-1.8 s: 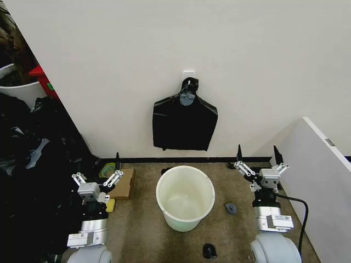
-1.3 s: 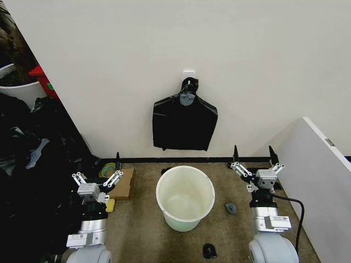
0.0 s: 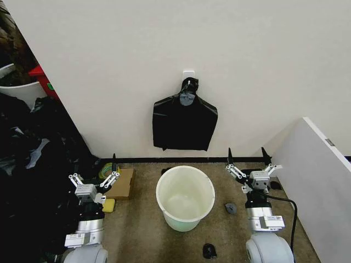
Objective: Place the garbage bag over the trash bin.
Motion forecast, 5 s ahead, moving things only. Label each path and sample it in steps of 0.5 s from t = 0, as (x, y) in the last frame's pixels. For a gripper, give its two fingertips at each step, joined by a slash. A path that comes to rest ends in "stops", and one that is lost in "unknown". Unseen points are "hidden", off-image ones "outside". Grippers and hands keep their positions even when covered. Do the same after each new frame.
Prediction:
black garbage bag: (185, 119) (185, 119) (185, 119) (185, 119) (185, 119) (185, 119) (185, 119) (189, 119) (186, 128) (188, 134) (189, 136)
robot's left gripper: (83, 157)/(113, 156) (83, 157)/(114, 156) (79, 158)/(109, 157) (80, 158)/(110, 157) (80, 159)/(111, 157) (79, 159)/(110, 158) (77, 159)/(108, 158) (74, 158)/(105, 156) (68, 157)/(101, 155) stops
robot's right gripper: (260, 148)/(231, 150) (260, 148)/(231, 150) (212, 128)/(196, 122) (192, 106)/(185, 93) (188, 105)/(180, 92) (186, 98)/(184, 93) (185, 108)/(185, 108) (190, 141)/(190, 141) (179, 178)/(179, 178) (175, 201)/(175, 201) (190, 178)/(183, 184)

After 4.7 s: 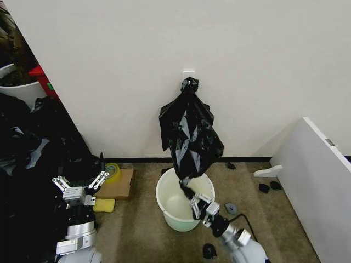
black garbage bag: (191, 136) (188, 136) (188, 135) (186, 134) (187, 134) (187, 134) (188, 130) (188, 126) (186, 126) (190, 126) (191, 127)
robot's left gripper: (67, 158)/(101, 155) (67, 159)/(101, 156) (68, 157)/(101, 155) (73, 155)/(105, 153) (75, 155)/(106, 153) (75, 154)/(106, 152) (77, 147)/(108, 146) (126, 135)/(148, 147) (146, 126)/(162, 142) (159, 134)/(167, 144) (167, 141)/(167, 141)
robot's right gripper: (184, 184)/(182, 185) (191, 184)/(181, 195) (213, 176)/(195, 188) (201, 153)/(183, 165) (196, 153)/(182, 164) (198, 157)/(194, 160) (193, 147)/(193, 147) (186, 140)/(186, 140) (180, 138)/(180, 138) stops

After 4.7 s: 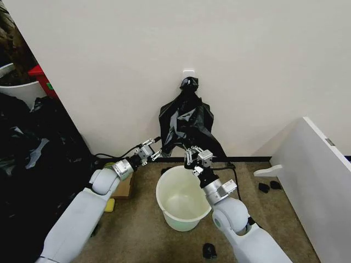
black garbage bag: (191, 127) (191, 127) (191, 127) (191, 127) (191, 127) (187, 130) (182, 134) (178, 137) (174, 157) (177, 164) (179, 171)
robot's left gripper: (164, 137)/(169, 143) (167, 140)/(167, 140) (165, 136)/(170, 142) (168, 135)/(176, 148) (171, 137)/(176, 145) (170, 138)/(175, 145) (168, 142)/(168, 143) (148, 140)/(148, 140) (148, 148)/(148, 148) (159, 162)/(159, 162) (160, 163)/(160, 163)
robot's right gripper: (182, 137)/(182, 137) (181, 139)/(181, 139) (181, 138)/(181, 138) (180, 138)/(180, 138) (180, 137)/(180, 137) (178, 137)/(178, 137) (185, 139)/(185, 139) (194, 169)/(194, 169) (202, 170)/(202, 170) (205, 165)/(205, 165) (188, 171)/(188, 171)

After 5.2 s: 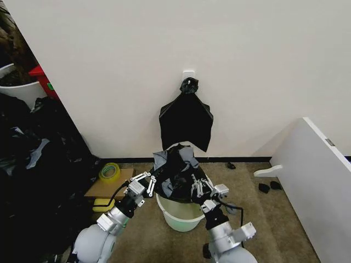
black garbage bag: (180, 174) (184, 181) (186, 191) (182, 198) (180, 201) (181, 202) (183, 195) (183, 202) (183, 204) (183, 207) (183, 208)
robot's left gripper: (162, 164)/(162, 164) (169, 174)/(169, 174) (165, 183)/(165, 183) (152, 193)/(152, 193) (146, 204)/(146, 204) (151, 204)/(151, 204) (156, 199)/(156, 199) (152, 199)/(152, 200) (150, 208)/(150, 208) (151, 209)/(151, 209) (152, 207)/(153, 209)
robot's right gripper: (190, 167)/(190, 167) (207, 174)/(207, 174) (212, 202)/(212, 202) (214, 214)/(214, 214) (211, 227)/(211, 227) (215, 220)/(215, 220) (215, 213)/(215, 213) (218, 226)/(217, 226) (220, 229)/(219, 229) (218, 221)/(218, 221) (215, 215)/(213, 217)

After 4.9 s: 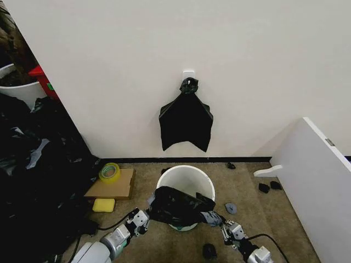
black garbage bag: (183, 208) (180, 208) (180, 205) (179, 205) (179, 205) (178, 206) (180, 202) (184, 196) (186, 194) stops
pale green plastic trash bin: (185, 198) (185, 198) (185, 198) (185, 198) (185, 198) (185, 198) (190, 198) (198, 197) (203, 198) (200, 198) (199, 197)
robot's left gripper: (153, 210)/(153, 210) (144, 203)/(151, 213) (143, 196)/(151, 219) (127, 176)/(137, 197) (116, 152)/(136, 165) (102, 152)/(126, 157) (103, 152)/(127, 157) (101, 152)/(125, 156) (101, 155)/(125, 160) (98, 159)/(123, 163) (100, 161)/(124, 165)
robot's right gripper: (215, 215)/(215, 215) (218, 221)/(212, 233) (236, 227)/(229, 255) (232, 182)/(217, 198) (218, 166)/(203, 176) (197, 170)/(188, 177) (201, 180)/(198, 181) (214, 186)/(213, 186) (225, 206)/(225, 206) (225, 187)/(215, 182) (205, 178)/(184, 177)

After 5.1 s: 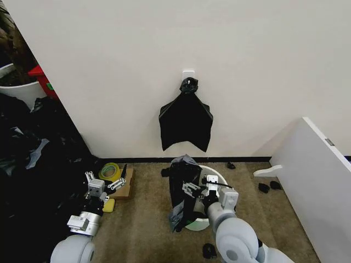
black garbage bag: (185, 192) (185, 192) (190, 191) (194, 189) (194, 187) (195, 187) (194, 187) (193, 187) (187, 184) (183, 179) (184, 176)
pale green plastic trash bin: (199, 197) (199, 197) (199, 197) (200, 197) (199, 197) (199, 197) (199, 197) (198, 198) (185, 200) (179, 197) (184, 192)
robot's left gripper: (101, 161)/(125, 166) (104, 159)/(128, 165) (108, 158)/(131, 164) (127, 166)/(147, 172) (155, 180)/(173, 185) (169, 182)/(187, 187) (170, 182)/(187, 187) (173, 187)/(181, 189) (162, 184)/(162, 184) (161, 177)/(162, 178) (154, 162)/(154, 162)
robot's right gripper: (205, 180)/(184, 178) (203, 183)/(192, 182) (209, 183)/(209, 183) (215, 182)/(215, 182) (217, 179)/(217, 179) (216, 180)/(216, 180) (215, 181)/(215, 181) (215, 181)/(215, 181) (210, 175)/(210, 175) (223, 175)/(223, 175) (206, 198)/(206, 198)

